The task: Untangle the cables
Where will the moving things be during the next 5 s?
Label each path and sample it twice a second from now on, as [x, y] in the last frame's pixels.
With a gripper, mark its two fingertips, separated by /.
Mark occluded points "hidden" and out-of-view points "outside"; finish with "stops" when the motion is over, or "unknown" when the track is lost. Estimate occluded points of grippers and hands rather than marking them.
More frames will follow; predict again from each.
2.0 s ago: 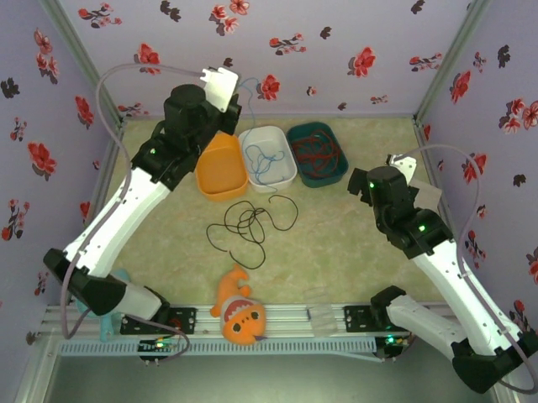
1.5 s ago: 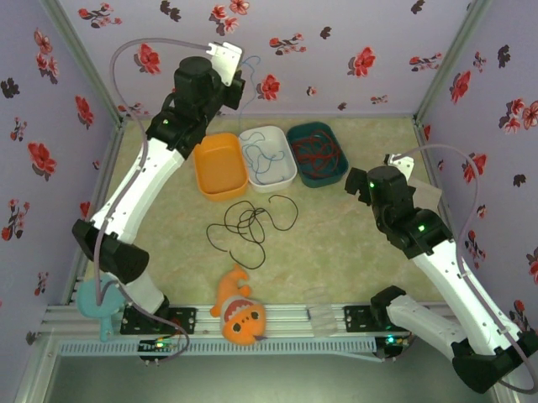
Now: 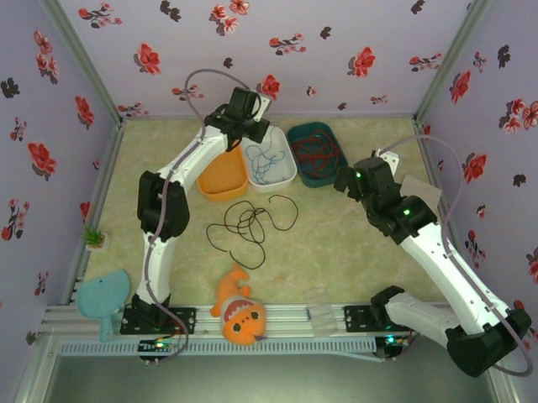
black cable: [245, 233] [245, 233] [245, 233] [245, 233] [245, 233] [245, 233] [245, 233] [250, 231] [258, 224] [259, 213] [247, 205]
black cable: [270, 215] [270, 215] [270, 215] [270, 215] [270, 215] [270, 215] [270, 215] [274, 215] [287, 216] [306, 217] [320, 216]
black cable: [235, 225] [235, 225] [235, 225] [235, 225] [235, 225] [235, 225] [235, 225] [236, 223] [244, 221] [259, 222] [264, 221]
robot's left gripper: [258, 126]/[259, 127] [257, 144]/[257, 144] [247, 145]/[265, 151] [234, 141]/[261, 148] [218, 178]/[246, 184] [231, 206]/[252, 213] [240, 212]/[254, 217] [250, 209]/[251, 209] [239, 199]/[239, 199] [223, 195]/[223, 195] [212, 190]/[212, 190]
robot's right gripper: [347, 173]/[380, 184] [346, 175]/[378, 186] [344, 176]/[377, 186] [333, 181]/[365, 189] [301, 201]/[327, 203] [289, 208]/[312, 209] [285, 206]/[304, 206] [293, 207]/[300, 207] [321, 217]/[321, 217] [344, 219]/[344, 220] [362, 222]/[362, 222]

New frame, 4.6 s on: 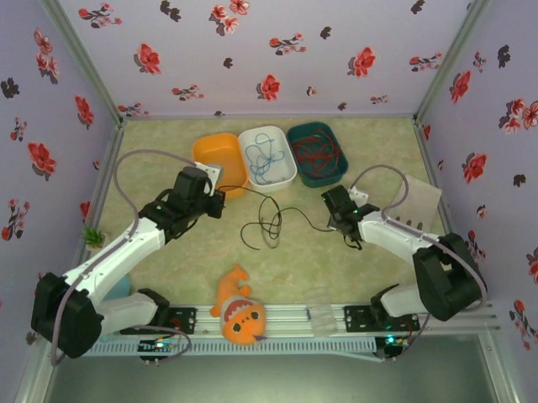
black cable: [259, 211] [244, 203] [229, 195] [224, 180] [222, 163] [221, 151] [224, 160] [227, 169] [222, 176] stops
black cable: [309, 217] [322, 215] [335, 213] [339, 212] stops
robot's left gripper: [220, 194]/[220, 194] [210, 188]/[211, 188] [202, 181]/[202, 181] [192, 143]/[193, 143] [198, 121]/[198, 121] [199, 131]/[199, 131] [207, 144]/[208, 144] [212, 158]/[212, 158] [202, 160]/[220, 164] [202, 156]/[218, 159] [206, 161]/[217, 163]
robot's right gripper: [347, 220]/[348, 220] [364, 222]/[364, 222] [371, 221]/[371, 222] [374, 220]/[374, 220] [376, 219]/[376, 219] [374, 219]/[374, 220] [373, 220]/[373, 220] stops

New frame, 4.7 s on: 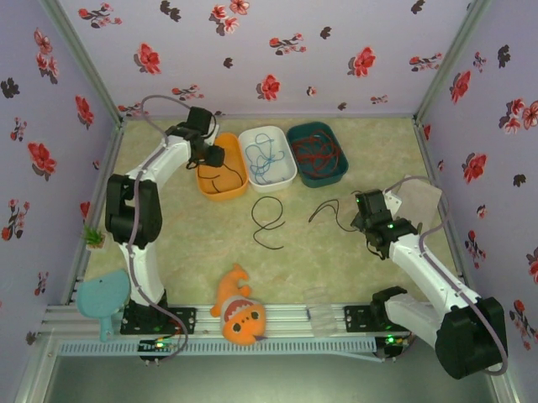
black cable: [340, 212] [340, 210] [337, 203] [317, 193] [297, 186] [294, 186] [281, 197] [256, 189] [227, 175] [216, 172] [217, 175]
robot's left gripper: [203, 158]/[217, 160] [207, 164]/[217, 166] [210, 159]/[225, 160] [233, 159]/[249, 164] [265, 165]/[279, 183] [288, 177]/[293, 205] [288, 180]/[288, 180] [252, 161]/[253, 162] [211, 142]/[211, 142] [214, 147]/[215, 147] [215, 158]/[216, 159]
robot's right gripper: [371, 220]/[371, 220] [369, 217]/[369, 217] [364, 206]/[364, 206] [338, 180]/[338, 180] [326, 168]/[326, 168] [321, 168]/[322, 168] [317, 170]/[317, 170] [308, 162]/[320, 168] [303, 167]/[326, 175] [303, 177]/[330, 184] [300, 183]/[329, 188]

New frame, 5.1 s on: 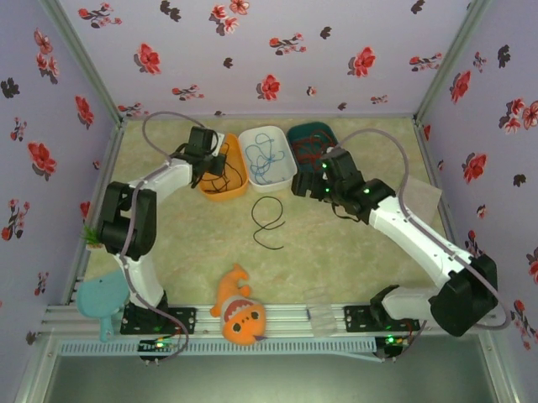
black cable: [267, 221] [267, 221] [267, 221] [267, 221] [267, 221] [268, 221] [262, 216] [250, 202] [226, 178] [221, 160] [222, 157]
robot's left gripper: [215, 160]/[216, 161] [215, 159]/[221, 160] [197, 145]/[218, 146] [177, 152]/[207, 150] [166, 164]/[198, 160] [165, 169]/[196, 165] [162, 169]/[194, 165] [151, 170]/[184, 163] [152, 174]/[184, 166] [157, 176]/[188, 168] [161, 176]/[192, 168]
robot's right gripper: [298, 183]/[328, 188] [295, 188]/[326, 191] [291, 194]/[322, 194] [284, 205]/[301, 203] [278, 211]/[294, 208] [280, 209]/[291, 207] [276, 208]/[276, 208] [267, 187]/[267, 187] [240, 155]/[241, 155] [234, 138]/[234, 138] [236, 137]/[236, 137]

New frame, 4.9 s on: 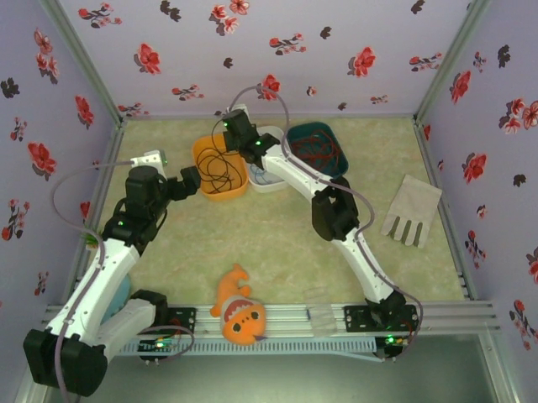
robot's left gripper: [161, 176]/[191, 169] [163, 176]/[193, 169] [164, 178]/[194, 171] [152, 181]/[182, 171] [130, 196]/[160, 184] [131, 197]/[162, 189] [144, 191]/[174, 187] [148, 191]/[177, 188] stops
robot's right gripper: [236, 133]/[236, 133] [228, 149]/[238, 146] [229, 144]/[238, 141] [253, 147]/[265, 143] [328, 157]/[357, 160] [376, 185]/[407, 196] [378, 190]/[408, 201] [373, 189]/[402, 199] [372, 185]/[400, 194] [362, 183]/[390, 189] [362, 183]/[390, 189]

